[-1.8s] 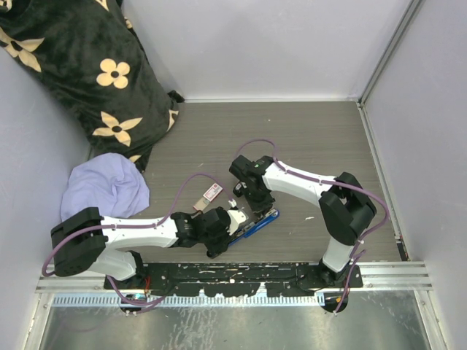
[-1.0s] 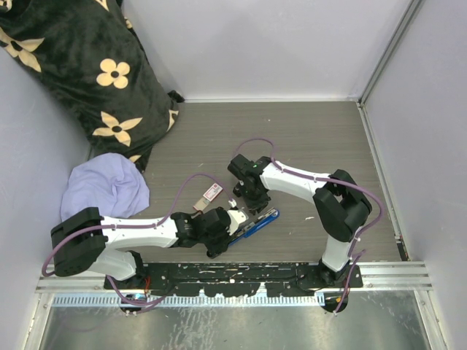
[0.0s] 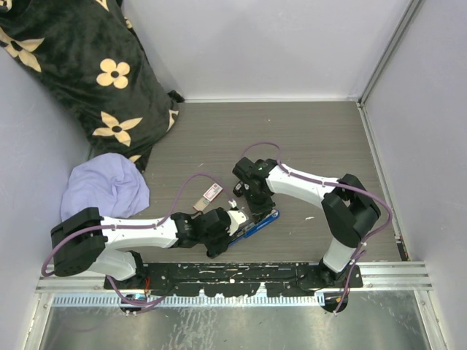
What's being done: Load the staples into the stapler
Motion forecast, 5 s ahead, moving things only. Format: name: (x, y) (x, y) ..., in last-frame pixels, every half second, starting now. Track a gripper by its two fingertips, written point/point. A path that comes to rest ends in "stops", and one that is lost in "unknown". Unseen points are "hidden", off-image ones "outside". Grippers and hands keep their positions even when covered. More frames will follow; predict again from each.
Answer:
robot's right gripper: (257, 220)/(261, 218) (257, 216)/(267, 212) (257, 218)/(267, 214) (256, 217)/(263, 214) (256, 217)/(263, 214) (256, 218)/(264, 215) (257, 217)/(262, 216) (256, 216)/(260, 215) (261, 216)/(271, 215) (257, 211)/(265, 211) (257, 214)/(265, 214)

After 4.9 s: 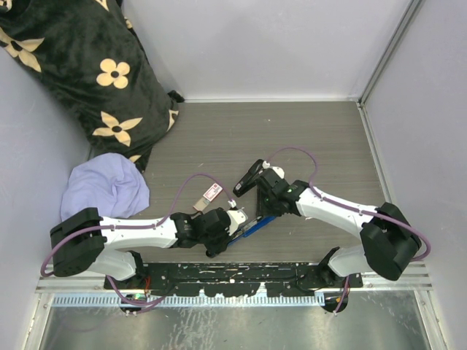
blue stapler: (244, 233) (242, 232) (245, 239) (251, 244) (254, 244) (254, 244) (254, 244) (252, 238) hidden (243, 224) (243, 224)
robot's left gripper: (222, 242)/(225, 247) (221, 243)/(224, 247) (222, 244)/(225, 249) (226, 249)/(228, 255) (227, 243)/(228, 249) (227, 242)/(227, 248) (227, 243)/(227, 248) (225, 237)/(226, 243) (219, 226)/(222, 238) (219, 222)/(226, 240) (195, 187)/(212, 198)
robot's right gripper: (257, 213)/(265, 214) (248, 214)/(255, 215) (249, 208)/(257, 208) (256, 225)/(265, 223) (257, 235)/(266, 233) (259, 238)/(268, 236) (259, 243)/(266, 242) (262, 233)/(270, 231) (266, 232)/(274, 231) (263, 244)/(269, 243) (264, 249)/(269, 250)

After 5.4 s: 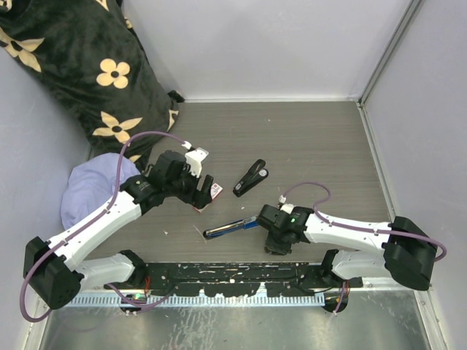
robot's left gripper: (194, 188)/(211, 199) (194, 188)/(211, 199) (193, 188)/(211, 199) (193, 188)/(211, 199) (193, 188)/(211, 199) (193, 188)/(211, 199) (193, 188)/(211, 199) (193, 188)/(211, 199) (192, 186)/(210, 198) (212, 207)/(226, 213) (252, 244)/(262, 247)
robot's right gripper: (268, 251)/(273, 252) (267, 248)/(271, 250) (266, 248)/(270, 250) (265, 248)/(268, 249) (266, 251)/(267, 251) (265, 249)/(267, 249) (266, 253)/(269, 253) (267, 255)/(267, 255) (255, 233)/(255, 233) (272, 211)/(286, 213) (299, 189)/(299, 189)

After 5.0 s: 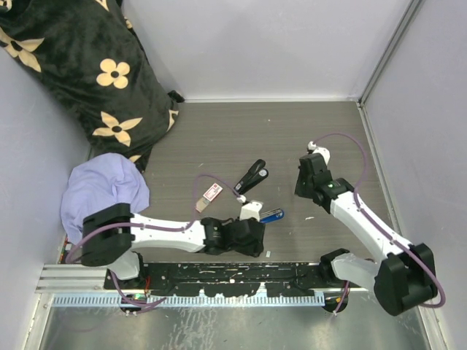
small silver staple strip: (268, 254) hidden hidden hidden hidden hidden hidden (220, 204) (218, 204) (216, 205) (213, 205)
robot's left gripper: (253, 244)/(263, 247) (265, 247)/(273, 248) (263, 248)/(268, 248) (268, 249)/(271, 249) (268, 251)/(271, 251) (268, 252)/(269, 252) (269, 252)/(269, 252) (243, 212)/(243, 212) (200, 192)/(200, 192) (213, 198)/(216, 199) (214, 201)/(217, 202)

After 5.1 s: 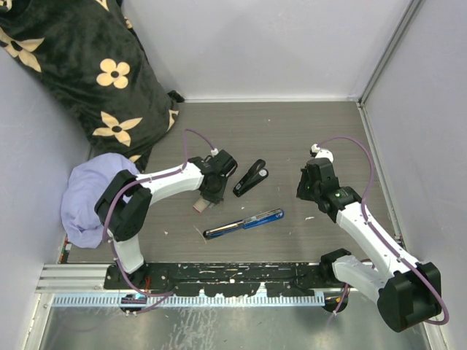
small silver staple strip: (212, 205) (212, 206) hidden hidden hidden hidden hidden hidden (201, 203) stops
robot's left gripper: (214, 201)/(216, 202) (214, 203)/(215, 204) (213, 204)/(215, 204) (213, 205)/(215, 206) (214, 206)/(215, 206) (213, 202)/(214, 203) (208, 200)/(208, 200) (202, 201)/(204, 201) (193, 193)/(212, 199) (160, 186)/(183, 183) (156, 196)/(177, 189)
robot's right gripper: (300, 189)/(300, 189) (300, 189)/(300, 189) (300, 189)/(300, 189) (300, 189)/(300, 189) (300, 189)/(300, 189) (300, 189)/(300, 189) (300, 189)/(300, 189) (300, 189)/(300, 189) (281, 191)/(288, 192) (227, 222)/(234, 211) (211, 239)/(212, 223)

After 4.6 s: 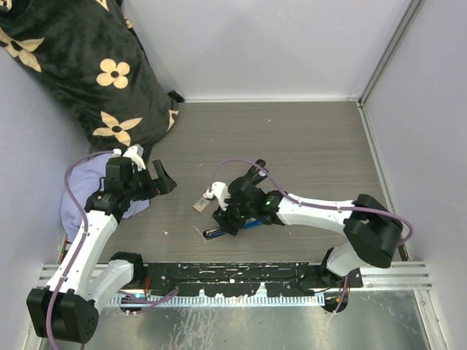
blue stapler: (243, 224) (243, 224) (243, 224) (253, 222) (251, 224) (249, 229) (249, 233) (249, 237) (243, 237) (236, 233) (233, 231)
robot's left gripper: (154, 190)/(176, 184) (157, 198)/(177, 190) (159, 199)/(179, 191) (172, 196)/(188, 194) (204, 209)/(215, 220) (221, 210)/(229, 226) (233, 209)/(234, 217) (236, 216)/(237, 222) (232, 220)/(233, 226) (230, 226)/(232, 232) (232, 226)/(235, 232)
robot's right gripper: (221, 229)/(227, 216) (210, 241)/(211, 225) (208, 236)/(207, 228) (209, 215)/(210, 207) (221, 199)/(225, 192) (225, 205)/(227, 198) (226, 209)/(227, 201) (226, 213)/(226, 205) (229, 213)/(232, 192) (244, 194)/(260, 177) (259, 191)/(281, 184)

